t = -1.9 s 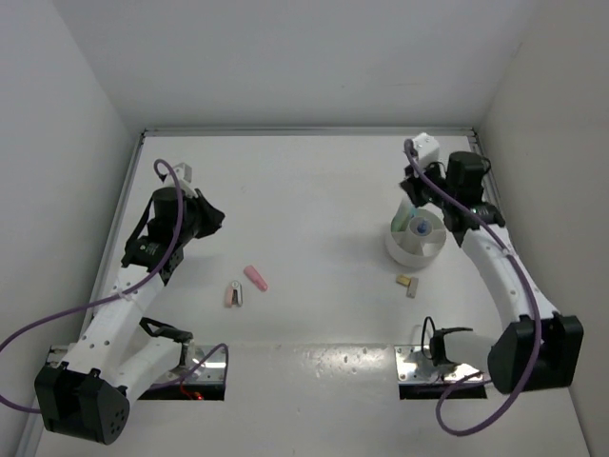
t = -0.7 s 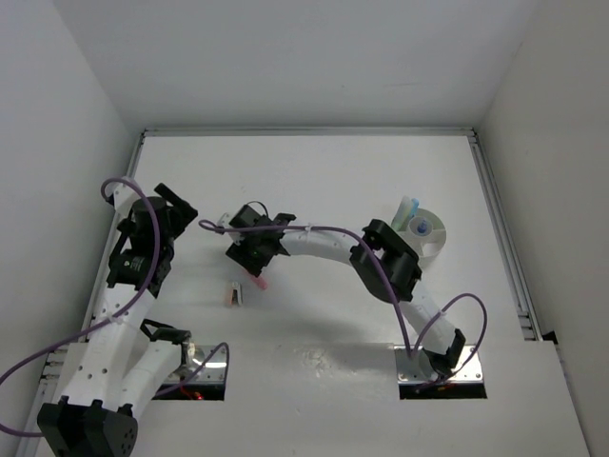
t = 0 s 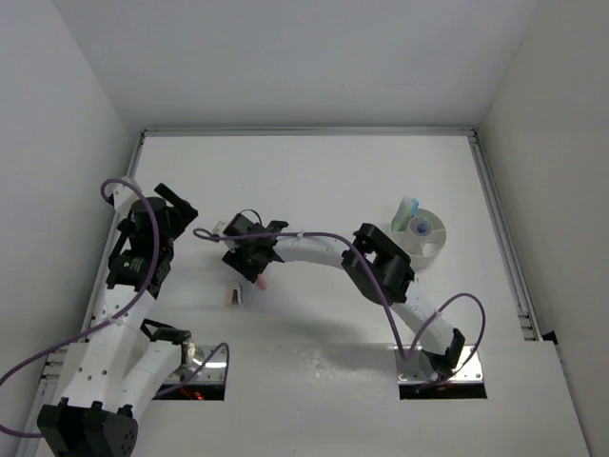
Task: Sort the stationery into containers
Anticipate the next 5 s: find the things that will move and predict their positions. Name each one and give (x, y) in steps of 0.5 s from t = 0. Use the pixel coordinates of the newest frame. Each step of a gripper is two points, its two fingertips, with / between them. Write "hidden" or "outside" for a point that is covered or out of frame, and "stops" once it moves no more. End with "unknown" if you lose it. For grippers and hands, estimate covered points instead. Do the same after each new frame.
pink highlighter: (255, 278) (286, 258) hidden hidden hidden hidden hidden (422, 215) stops
robot's left gripper: (161, 224)/(186, 203) (164, 224)/(188, 203) (183, 221)/(207, 205) (187, 220)/(210, 205) (187, 219)/(211, 204) (188, 219)/(211, 204) (188, 219)/(212, 204) (220, 234)/(230, 228) (231, 282)/(257, 271) (219, 294)/(244, 284) (228, 293)/(245, 288)
robot's right gripper: (249, 276)/(257, 263) (264, 262)/(267, 257) (383, 169)/(389, 165) (446, 191)/(453, 190) (437, 193)/(445, 193) (431, 200)/(438, 200) (422, 203)/(440, 203) (436, 179)/(442, 178) (395, 208)/(411, 198) stops

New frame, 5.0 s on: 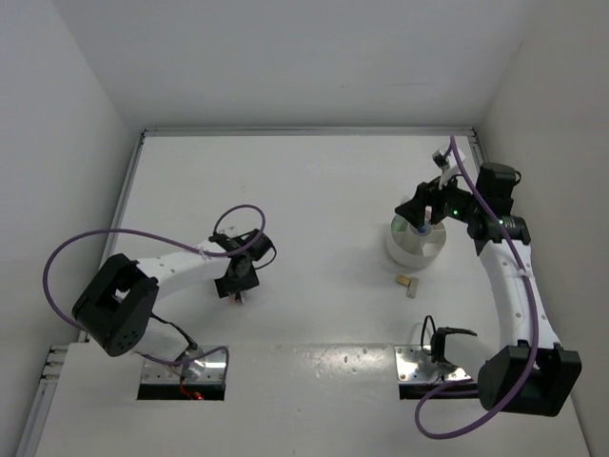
small pink stapler: (236, 292) (240, 290) (316, 256) (388, 226) (415, 225) (413, 229) (410, 229) (409, 231) (402, 238) (401, 239) hidden
robot's left gripper: (228, 293)/(245, 288) (236, 291)/(247, 288) (330, 232)/(342, 231) (386, 222)/(395, 224) (411, 223)/(419, 228) (406, 228)/(414, 233) (404, 227)/(413, 233) (402, 224)/(414, 232) (401, 228)/(408, 233) (344, 188)/(374, 191) (262, 229)/(290, 221)
robot's right gripper: (397, 208)/(414, 196) (397, 208)/(414, 196) (415, 201)/(416, 201) (439, 193)/(440, 193) (442, 194)/(443, 194) (447, 192)/(449, 192) (445, 192)/(447, 192) (443, 194)/(445, 194) (445, 194)/(446, 194) (401, 254)/(416, 231) (404, 296)/(407, 281)

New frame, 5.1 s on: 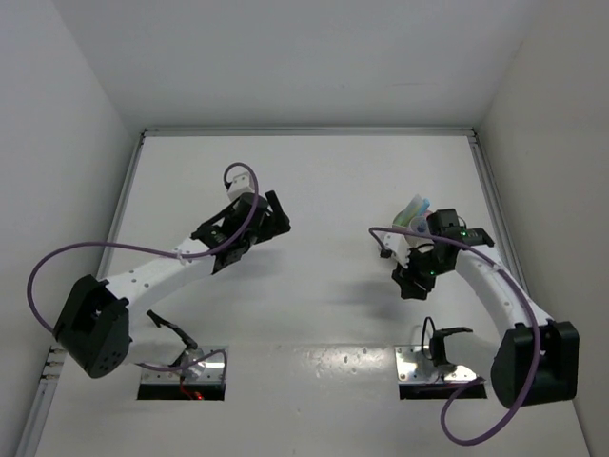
robot's right gripper: (401, 296)/(405, 281) (393, 286)/(400, 272) (398, 288)/(406, 275) (398, 286)/(406, 273) (396, 290)/(399, 284) (393, 256)/(397, 250) (418, 245)/(424, 241) (425, 247)/(430, 243) (422, 249)/(435, 240) (411, 273)/(411, 271) (413, 298)/(404, 282)

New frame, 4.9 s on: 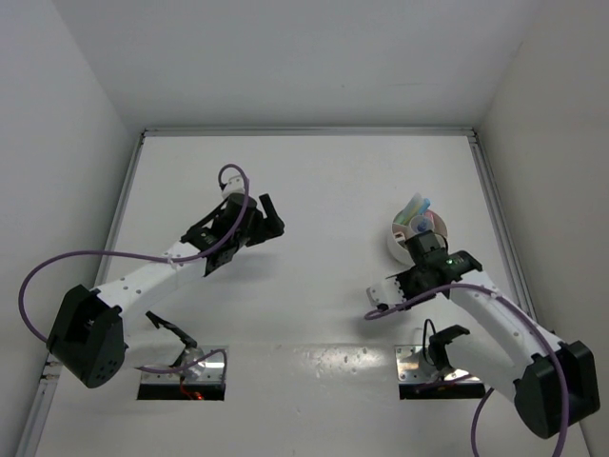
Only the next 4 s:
robot's left gripper: (255, 231)/(282, 223) (255, 232)/(282, 224) (254, 234)/(282, 227) (254, 235)/(281, 227) (254, 235)/(281, 228) (256, 236)/(283, 228) (257, 236)/(283, 228) (257, 236)/(283, 228) (271, 232)/(272, 232)
robot's right gripper: (411, 295)/(406, 283) (419, 302)/(405, 287) (416, 298)/(400, 286) (410, 285)/(404, 281) (377, 261)/(375, 254) (415, 250)/(417, 244) (433, 256)/(434, 250) (432, 250)/(434, 237) (415, 231)/(417, 225)

